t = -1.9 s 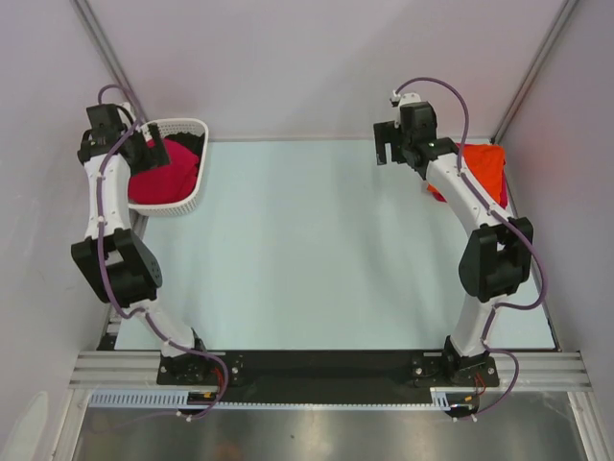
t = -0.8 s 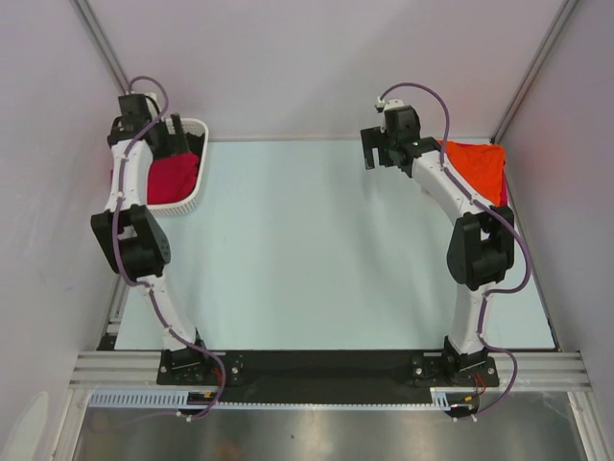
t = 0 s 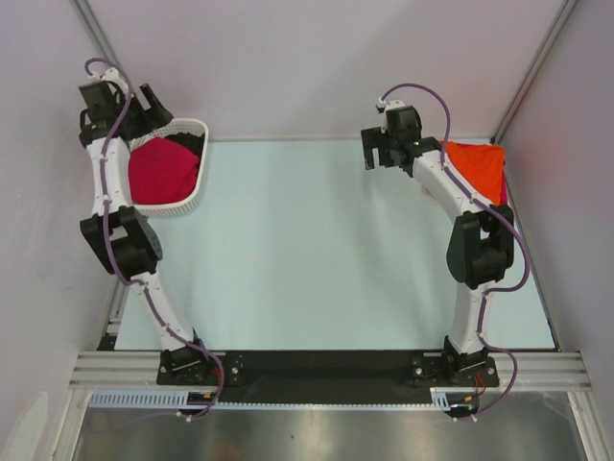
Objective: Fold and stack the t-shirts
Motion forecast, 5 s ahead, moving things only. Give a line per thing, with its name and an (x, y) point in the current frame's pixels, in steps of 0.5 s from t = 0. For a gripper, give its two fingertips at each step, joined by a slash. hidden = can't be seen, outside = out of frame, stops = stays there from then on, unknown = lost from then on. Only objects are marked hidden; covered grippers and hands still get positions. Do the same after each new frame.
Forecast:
red t-shirt: (163, 173) (155, 175) (154, 175) (152, 172) (163, 171) (216, 155) (352, 183) (319, 205) (327, 188) (339, 167) (317, 181)
robot's left gripper: (147, 128)/(173, 116) (165, 166)/(193, 161) (163, 175)/(193, 172) (182, 184)/(185, 184) (168, 161)/(168, 161) (219, 133)/(219, 133) (343, 177)/(343, 177) (312, 201)/(312, 201) (301, 192)/(301, 192) (336, 198)/(336, 198) (314, 173)/(314, 173)
robot's right gripper: (371, 161)/(401, 155) (379, 159)/(409, 154) (378, 159)/(408, 155) (381, 160)/(411, 156) (378, 164)/(408, 160) (379, 166)/(409, 162) (392, 163)/(424, 160) (392, 167)/(424, 164) (389, 167)/(421, 164) (386, 168)/(417, 165) (384, 169)/(416, 165)

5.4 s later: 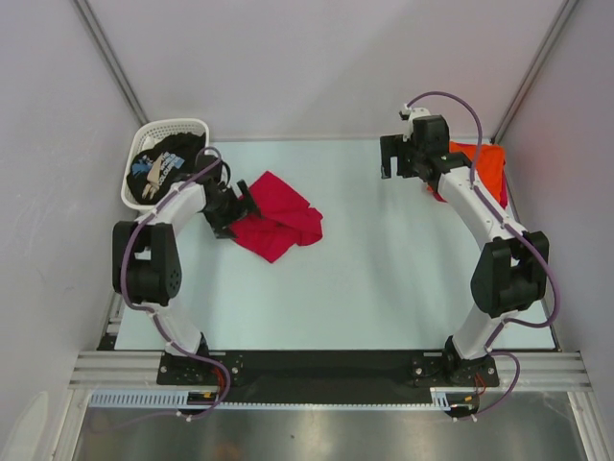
red t-shirt: (274, 218) (273, 220) (273, 220) (273, 220) (273, 220) (273, 220) (273, 211) (276, 193) (295, 195) (309, 212) (346, 225)
robot's left gripper: (239, 236)/(263, 219) (262, 181)/(288, 176) (208, 182)/(235, 172) (210, 229)/(238, 220) (235, 223)/(264, 222) (241, 220)/(250, 220) (245, 227)/(245, 227) (239, 170)/(239, 170) (222, 145)/(222, 145) (180, 135)/(180, 135) (159, 99)/(159, 99)
robot's right gripper: (383, 169)/(414, 165) (341, 185)/(368, 180) (322, 190)/(348, 186) (300, 230)/(324, 223) (315, 237)/(340, 228) (307, 238)/(326, 232) (315, 234)/(315, 234) (326, 178)/(326, 178) (373, 139)/(373, 139) (428, 151)/(428, 151) (427, 130)/(427, 130)

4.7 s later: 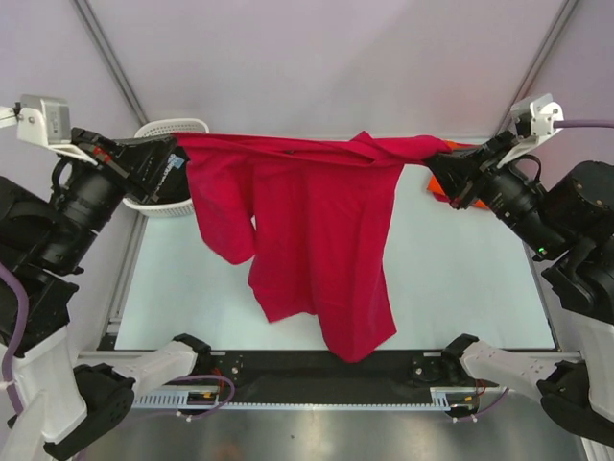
red t-shirt: (309, 225) (369, 225) (305, 187) (259, 199) (319, 257) stops
robot's left gripper: (166, 131)/(166, 131) (191, 93)/(191, 93) (165, 104)/(165, 104) (228, 116)/(228, 116) (227, 120)/(268, 126) (273, 227)/(301, 243) (276, 259)/(303, 279) (271, 264)/(298, 283) (273, 262)/(299, 283) (270, 285)/(296, 308) (294, 324)/(312, 354)
robot's right gripper: (430, 148)/(430, 148) (372, 117)/(372, 117) (272, 116)/(272, 116) (349, 87)/(349, 87) (414, 160)/(450, 155) (422, 208)/(457, 206) (427, 227)/(455, 234) (408, 211)/(430, 223) (412, 213)/(412, 213) (410, 213)/(410, 213) (407, 213)/(407, 213)

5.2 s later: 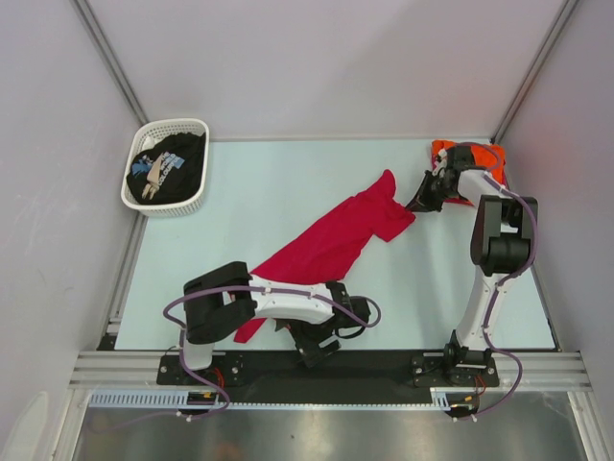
red t-shirt: (319, 257) (319, 257) (319, 256) (322, 251) (328, 227) (336, 256) (335, 295) (321, 256) (316, 231) (317, 236) (317, 236)
robot's left gripper: (279, 331)/(296, 361) (302, 314)/(321, 343) (296, 322)/(301, 329) (293, 299)/(293, 299) (235, 188)/(235, 188) (120, 215)/(120, 215) (130, 186)/(130, 186) (225, 179)/(225, 179) (206, 163)/(236, 158) (220, 241)/(229, 240) (202, 271)/(231, 260)
robot's right gripper: (407, 210)/(407, 210) (405, 210)/(405, 210) (404, 208)/(404, 208) (408, 201)/(408, 201) (447, 112)/(447, 112) (558, 216)/(558, 216) (517, 215)/(517, 215) (430, 155)/(430, 155) (393, 138)/(421, 143) (400, 200)/(430, 204) (418, 268)/(442, 285)

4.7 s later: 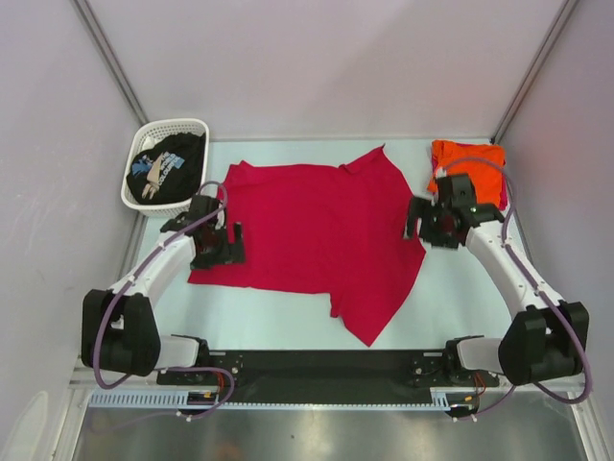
red t-shirt: (317, 236) (317, 236) (317, 236) (317, 236) (320, 242) (324, 249) stops
robot's left gripper: (211, 267)/(242, 262) (197, 275)/(225, 261) (195, 279)/(219, 265) (206, 273)/(206, 273) (211, 285)/(211, 285) (204, 306)/(221, 294) (185, 257)/(213, 240) (213, 189)/(238, 175) (217, 181)/(241, 168) (225, 187)/(247, 173) (226, 186)/(245, 174)
robot's right gripper: (404, 238)/(433, 245) (415, 269)/(435, 285) (399, 280)/(415, 295) (393, 297)/(393, 297) (407, 297)/(407, 297) (415, 304)/(415, 304) (414, 239)/(446, 253) (384, 197)/(410, 208) (379, 164)/(401, 175) (369, 161)/(387, 172) (364, 159)/(377, 167)

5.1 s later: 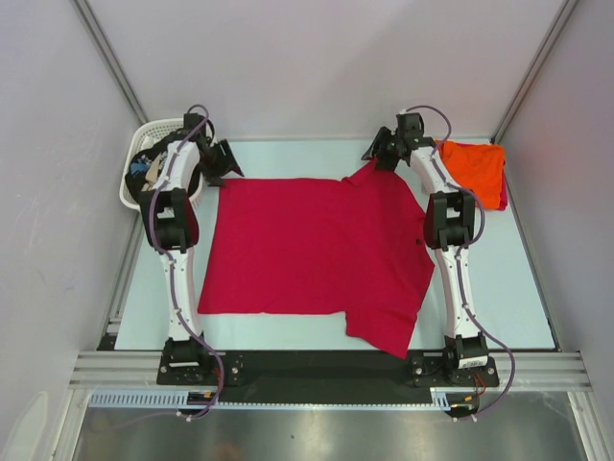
red t-shirt: (323, 250) (323, 250) (323, 250) (323, 250) (323, 250) (323, 250) (321, 243) (326, 261) stops
robot's left gripper: (226, 186)/(242, 176) (222, 186)/(243, 173) (213, 184)/(238, 172) (221, 187)/(243, 179) (229, 185)/(229, 185) (227, 185)/(227, 185) (218, 174)/(218, 174) (223, 216)/(223, 216) (214, 217)/(214, 217) (214, 221)/(214, 221) (220, 229)/(220, 229)
robot's right gripper: (363, 159)/(374, 166) (367, 167)/(367, 167) (365, 167)/(365, 167) (371, 167)/(371, 167) (377, 166)/(377, 166) (376, 161)/(376, 161) (393, 136)/(393, 136) (401, 187)/(401, 187) (405, 195)/(405, 195) (404, 212)/(404, 212) (404, 220)/(404, 220)

